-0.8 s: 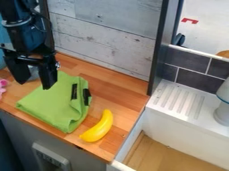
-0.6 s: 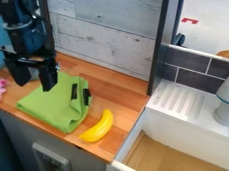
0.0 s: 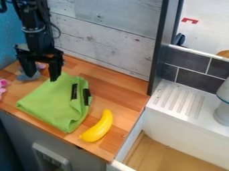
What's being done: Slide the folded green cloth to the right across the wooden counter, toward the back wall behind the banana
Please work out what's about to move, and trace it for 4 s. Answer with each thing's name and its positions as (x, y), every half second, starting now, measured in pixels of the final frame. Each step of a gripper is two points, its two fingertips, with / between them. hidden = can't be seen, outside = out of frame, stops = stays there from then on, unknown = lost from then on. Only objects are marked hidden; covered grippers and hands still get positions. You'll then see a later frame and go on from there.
folded green cloth: (59, 101) (59, 101) (59, 100) (70, 97) (86, 93) (93, 92) stops
black robot gripper: (30, 77)/(53, 81) (24, 96)/(48, 100) (25, 102)/(48, 107) (36, 102)/(59, 107) (55, 98)/(76, 102) (54, 87)/(77, 89) (33, 75)/(57, 78) (5, 71)/(26, 78) (0, 69)/(15, 75)

